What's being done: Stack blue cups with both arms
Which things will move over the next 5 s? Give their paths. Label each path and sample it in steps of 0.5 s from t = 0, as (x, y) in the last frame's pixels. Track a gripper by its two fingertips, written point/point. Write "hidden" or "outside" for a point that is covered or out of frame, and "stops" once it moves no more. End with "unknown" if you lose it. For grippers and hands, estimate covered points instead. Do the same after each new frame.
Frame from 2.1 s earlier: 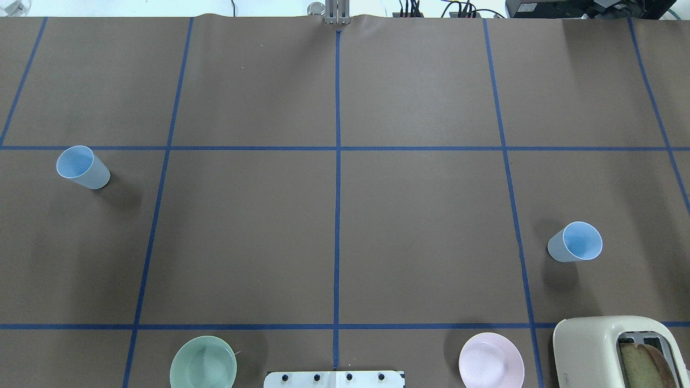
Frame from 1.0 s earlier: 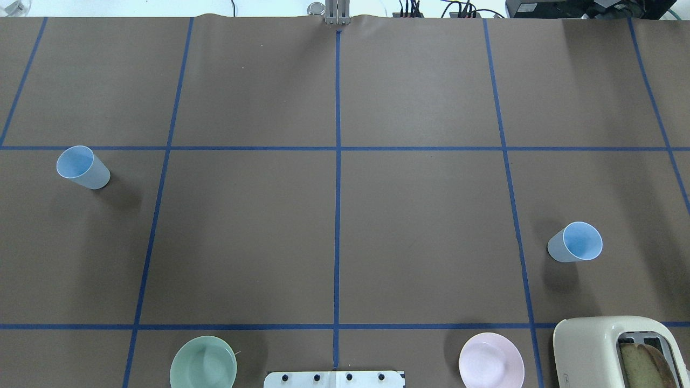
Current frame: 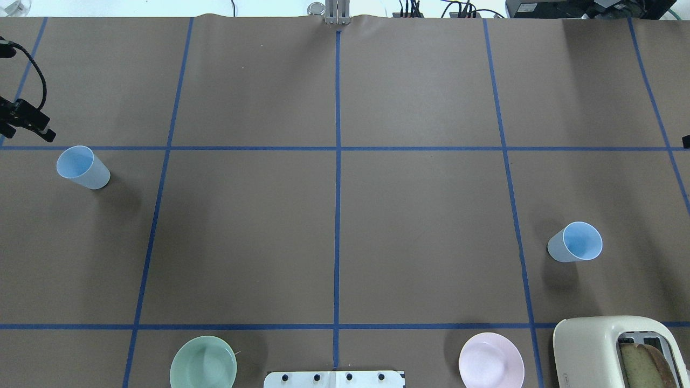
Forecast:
light blue cup: (83, 168) (83, 168) (83, 168) (83, 167) (86, 163) (109, 144) (168, 137) (227, 150) (268, 167) (283, 173) (289, 175)
robot's left gripper: (14, 134)/(51, 138) (31, 143)/(65, 148) (46, 155)/(73, 160) (56, 159)/(70, 161) (66, 158)/(67, 158) (85, 140)/(85, 140) (150, 127)/(151, 127) (212, 150)/(213, 150) (257, 167)/(258, 167) (269, 173)/(270, 173) (274, 177)/(275, 177)
robot's right gripper: (686, 144)/outside (638, 173)/(671, 169) (624, 187)/(655, 180) (616, 191)/(648, 183) (606, 200)/(634, 191) (601, 206)/(629, 196) (597, 218)/(625, 207) (593, 227)/(619, 215) (593, 237)/(617, 224) (587, 243)/(611, 230) (585, 246)/(605, 235)

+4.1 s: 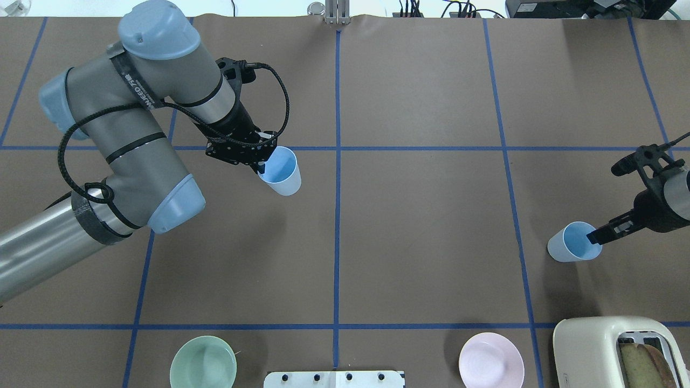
light blue cup: (279, 171) (285, 174) (291, 176) (298, 178) (316, 181) (332, 183) (335, 184) stops
light blue cup: (575, 242) (576, 244) (577, 246) (577, 246) (571, 234) (563, 221) (539, 195) (515, 170) (489, 151) (455, 148) (421, 145)
robot's left gripper: (261, 169)/(262, 169) (272, 175)/(273, 175) (275, 177)/(276, 177) (278, 176)/(279, 176) (290, 173)/(291, 173) (315, 181)/(316, 181) (322, 183)/(323, 183) (321, 184)/(321, 184) (320, 182)/(325, 182) (295, 166)/(334, 164) (241, 145)/(280, 145)
robot's right gripper: (591, 239)/(615, 226) (586, 244)/(609, 232) (585, 247)/(604, 236) (592, 242)/(594, 241) (585, 237)/(586, 236) (578, 216)/(580, 216) (549, 178)/(550, 177) (524, 157)/(526, 156) (509, 147)/(510, 146) (484, 141)/(486, 141) (442, 142)/(444, 141)

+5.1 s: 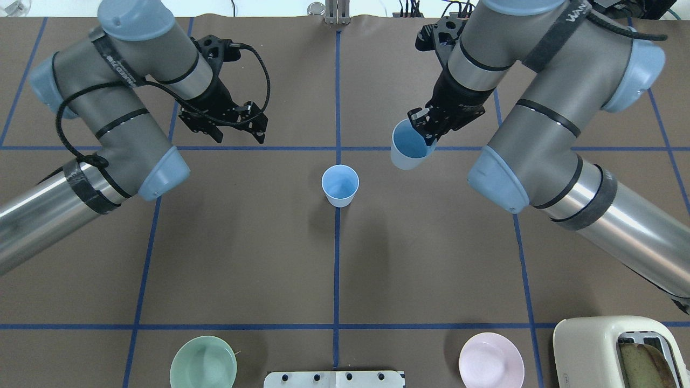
light blue cup: (412, 144) (387, 153) (362, 161) (341, 169) (340, 175) (340, 180) stops
robot's left gripper: (224, 139)/(263, 140) (176, 125)/(212, 129) (158, 123)/(193, 130) (155, 124)/(190, 130) (155, 124)/(190, 131) (155, 125)/(190, 131) (154, 123)/(189, 130) (139, 109)/(174, 115) (71, 77)/(107, 87) outside/(22, 85) outside
robot's right gripper: (429, 142)/(431, 142) (392, 149)/(393, 149) (363, 157)/(365, 157) (358, 166)/(360, 166) (357, 171)/(359, 171) (357, 173)/(360, 173) (348, 167)/(374, 162) (398, 108)/(442, 104) (458, 76)/(500, 70) (526, 57)/(567, 53) (607, 42)/(649, 40)

